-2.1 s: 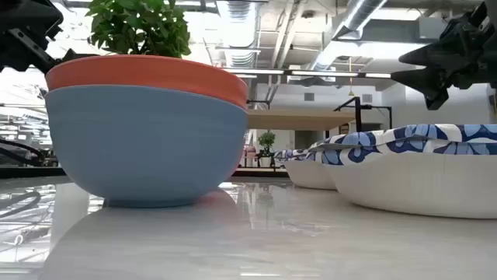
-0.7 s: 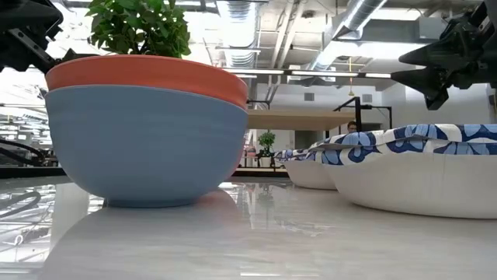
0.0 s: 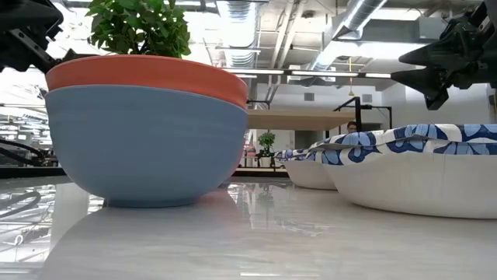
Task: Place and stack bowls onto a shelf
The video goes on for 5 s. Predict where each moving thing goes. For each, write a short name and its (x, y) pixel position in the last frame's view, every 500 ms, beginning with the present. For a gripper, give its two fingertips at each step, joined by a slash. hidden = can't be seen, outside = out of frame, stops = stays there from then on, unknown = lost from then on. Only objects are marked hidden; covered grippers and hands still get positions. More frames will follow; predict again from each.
white paper bowl with blue floral rim: (330, 165) (330, 165) (330, 165) (330, 165) (330, 165) (330, 165) (328, 165) (326, 164) (324, 164) (322, 164) (319, 164)
white paper bowl with blue floral rim: (331, 172) (331, 172) (331, 172) (331, 172) (331, 172) (331, 172) (329, 172) (327, 172) (325, 172) (322, 172) (320, 172)
robot's left gripper: (97, 58)/(60, 18) (98, 64)/(71, 18) (112, 78)/(106, 36) (116, 86)/(117, 49) (116, 86)/(118, 50) (116, 92)/(119, 57) stops
robot's right gripper: (399, 63)/(391, 80) (399, 63)/(391, 80) (398, 58)/(391, 76) (397, 50)/(391, 75) (394, 63)/(393, 87) (393, 102)/(402, 113) (379, 140)/(396, 152) (363, 145)/(387, 161) (351, 134)/(372, 154) (359, 140)/(382, 159) (358, 140)/(380, 159)

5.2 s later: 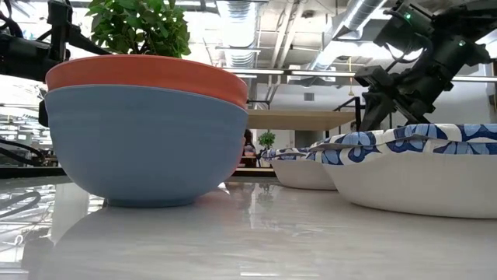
white paper bowl with blue floral rim: (318, 164) (309, 163) (301, 163) (300, 163) (298, 162) (293, 151) (285, 125) (271, 100) (249, 81) (231, 98) (222, 107)
white paper bowl with blue floral rim: (318, 172) (309, 172) (301, 172) (300, 172) (298, 172) (295, 172) stops
robot's right gripper: (357, 140)/(380, 159) (351, 148)/(374, 167) (342, 135)/(362, 157) (341, 141)/(361, 161) (348, 148)/(355, 155) (349, 148)/(349, 148) (328, 105)/(328, 105) (306, 44)/(306, 44) (277, 57)/(277, 57) (255, 86)/(255, 87) (255, 88)/(257, 92)

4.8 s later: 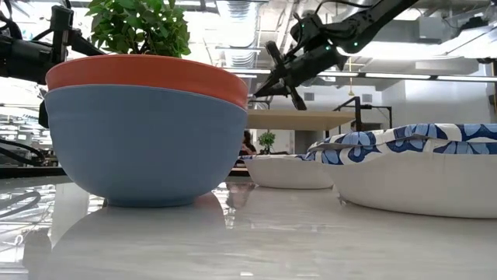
robot's right gripper: (254, 93)/(255, 95) (255, 80)/(261, 93) (328, 80)/(339, 89) (440, 107)/(447, 116) (445, 139)/(446, 148) (414, 144)/(412, 151) (407, 141)/(402, 148) (403, 147)/(399, 155) stops

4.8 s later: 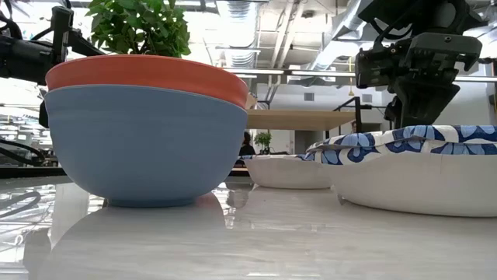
white paper bowl with blue floral rim: (431, 162) (431, 162) (431, 162) (418, 150) (405, 138) (375, 101) (341, 58) (307, 16) (294, 5) (286, 3) (277, 1)
white paper bowl with blue floral rim: (430, 177) (430, 177) (430, 177) (415, 173) (399, 169) (369, 134) (336, 92) (303, 50) (286, 38) (273, 34) (261, 29)
robot's left gripper: (114, 95)/(119, 62) (114, 95)/(119, 63) (114, 95)/(119, 63) (114, 95)/(119, 63) (114, 95)/(119, 63) (114, 95)/(119, 63) (114, 95)/(119, 63) (115, 94)/(119, 60) (118, 48)/(109, 8) (140, 3)/outside (180, 23)/outside
robot's right gripper: (403, 148)/(398, 156) (402, 148)/(396, 157) (403, 156)/(399, 164) (398, 159)/(398, 159) (384, 120)/(384, 120) (358, 78)/(358, 79) (364, 63)/(364, 64) (325, 18)/(326, 19) (296, 26)/(297, 28) (295, 24)/(296, 26) (292, 17)/(293, 18)

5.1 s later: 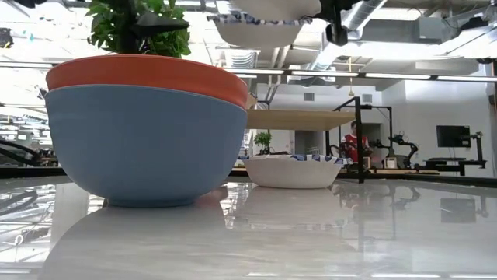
white paper bowl with blue floral rim: (276, 1) (275, 0) (275, 0) (276, 0) (278, 0) (298, 2) (323, 4) (343, 5) (343, 3) stops
white paper bowl with blue floral rim: (259, 28) (257, 25) (255, 23) (255, 26) (255, 30) (256, 38) (258, 47) (260, 54) (266, 55) (271, 56) (279, 71)
robot's left gripper: (189, 22)/outside (212, 25)/outside (213, 28)/(216, 2) (214, 25)/(214, 24) (209, 46)/(209, 46) (209, 46)/(209, 46) (207, 54)/(207, 54) (206, 56)/(206, 56) (205, 52)/(207, 49) (219, 44)/(219, 43) (226, 70)/(226, 69)
robot's right gripper: (292, 14)/(292, 16) (290, 8)/(290, 10) (290, 8)/(290, 10) (290, 9)/(290, 11) (288, 5)/(288, 8) outside (361, 17)/(361, 20) (352, 10)/(353, 13) outside/(356, 2) outside outside/(355, 2)

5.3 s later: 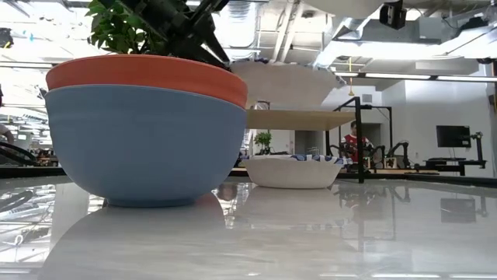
white paper bowl with blue floral rim: (342, 0) (342, 0) (293, 17) (256, 46) (241, 55) (225, 65) (219, 83) (223, 92) stops
white paper bowl with blue floral rim: (284, 82) (275, 135) (285, 142) stops
robot's left gripper: (227, 69)/(227, 69) (224, 76)/(233, 64) (238, 27)/(246, 5) outside outside outside outside outside outside outside outside
robot's right gripper: outside/(355, 2) outside/(355, 2) (315, 18)/(316, 20) (276, 63)/(277, 65) (270, 42)/(271, 44) (248, 59)/(249, 60) (245, 74)/(247, 76) (249, 74)/(254, 81) (257, 66)/(264, 76) (270, 81)/(278, 87) (260, 73)/(265, 77)

